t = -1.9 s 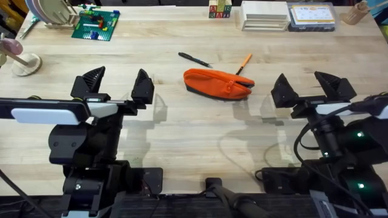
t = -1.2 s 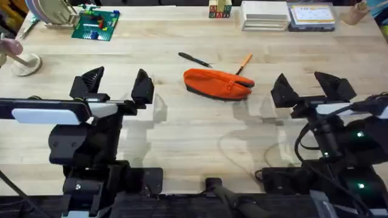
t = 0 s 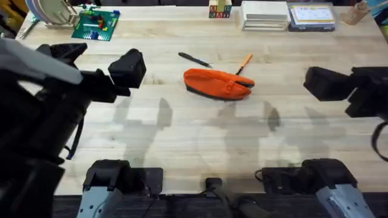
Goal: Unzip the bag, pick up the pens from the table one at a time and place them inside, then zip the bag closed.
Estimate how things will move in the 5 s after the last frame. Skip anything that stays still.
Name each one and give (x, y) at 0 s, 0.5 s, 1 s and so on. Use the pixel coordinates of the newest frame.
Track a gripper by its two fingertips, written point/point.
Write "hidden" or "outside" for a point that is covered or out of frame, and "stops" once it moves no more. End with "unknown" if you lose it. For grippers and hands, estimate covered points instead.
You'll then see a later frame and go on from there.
robot's left gripper: (86, 45)/(130, 48) (97, 44)/(137, 46) (130, 47)/(162, 64) (155, 41)/(174, 76) (162, 38)/(178, 76) (170, 44)/(183, 79) (180, 52)/(189, 79) (193, 57)/(199, 82) (193, 59)/(199, 84) (198, 71)/(199, 77) (199, 75)/(199, 75)
robot's right gripper: (314, 66)/(356, 66) (320, 62)/(364, 62) (320, 62)/(364, 62) (320, 62)/(364, 62) (320, 62)/(364, 62) (320, 62)/(364, 62) (320, 62)/(364, 62) (320, 62)/(364, 62) (320, 62)/(364, 62) (320, 62)/(364, 62) (302, 68)/(337, 66)

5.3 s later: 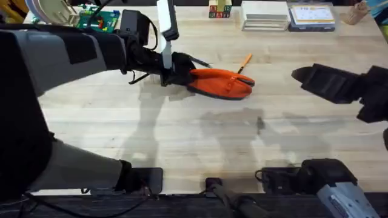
robot's right gripper: (297, 69)/(324, 74) (298, 67)/(317, 84) (278, 68)/(297, 85) (246, 76)/(272, 86) (221, 80)/(250, 89) (214, 78)/(243, 87) (216, 77)/(244, 86) (227, 80)/(239, 84) (232, 81)/(235, 82) (234, 82)/(234, 82) (235, 75)/(235, 75)

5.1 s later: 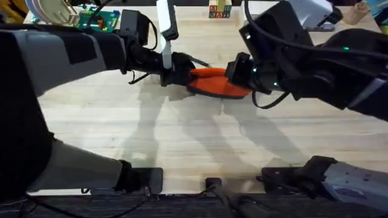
robot's left gripper: (199, 75)/(199, 75) (198, 74)/(198, 74) (198, 74)/(198, 74) (198, 74)/(198, 74) (198, 74)/(198, 74) (197, 66)/(200, 83) (195, 67)/(200, 90) (173, 61)/(183, 88) (158, 56)/(173, 90) stops
robot's right gripper: (234, 75)/(234, 75) (222, 70)/(222, 70) (202, 67)/(202, 67) (190, 64)/(190, 64) (186, 67)/(216, 69) (211, 73)/(246, 72) (222, 81)/(257, 73) (229, 70)/(265, 53) (241, 56)/(245, 54) (232, 65)/(232, 65) (225, 76)/(225, 76)

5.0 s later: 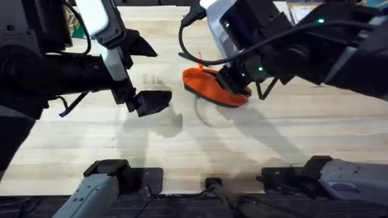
robot's right gripper: (225, 76)/(225, 76) (222, 77)/(222, 77) (220, 84)/(220, 84) (211, 95)/(231, 77) (211, 95)/(231, 77) (215, 83)/(241, 64) (231, 60)/(267, 45) (241, 51)/(279, 42) (247, 43)/(284, 43) (276, 31)/(313, 49) (262, 29)/(296, 46)

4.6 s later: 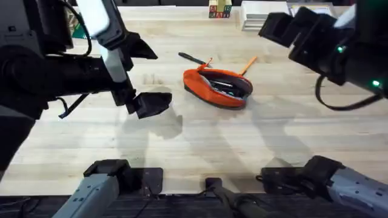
orange pen: (247, 67) (247, 67) (247, 67) (247, 67) (247, 67) (247, 67) (249, 67) (252, 59) (258, 46) (267, 28) (259, 55)
robot's right gripper: (274, 31)/(310, 49) (258, 32)/(292, 48) (259, 31)/(286, 48) (244, 42)/(269, 54) (240, 54)/(263, 64) (243, 60)/(257, 66) (251, 62)/(251, 62) (257, 49)/(257, 49) (270, 27)/(270, 27) (267, 15)/(267, 15) (254, 53)/(254, 53)

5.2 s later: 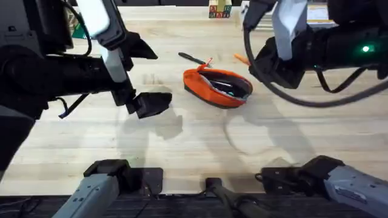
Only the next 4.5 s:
orange pen: (255, 66) (247, 85) (235, 86) (227, 87) (224, 88) stops
robot's left gripper: (158, 59)/(173, 92) (158, 59)/(173, 92) (158, 59)/(173, 92) (158, 59)/(173, 92) (158, 59)/(173, 92) (156, 59)/(171, 92) (155, 51)/(169, 84) (164, 42)/(175, 71) (177, 22)/(185, 49) (184, 33)/(190, 56)
robot's right gripper: (250, 64)/(250, 64) (238, 84)/(238, 84) (226, 82)/(226, 82) (217, 85)/(219, 79) (214, 95)/(221, 71) (221, 94)/(230, 68) (232, 76)/(252, 42) (246, 75)/(271, 37) (247, 80)/(272, 43) (246, 79)/(272, 44)

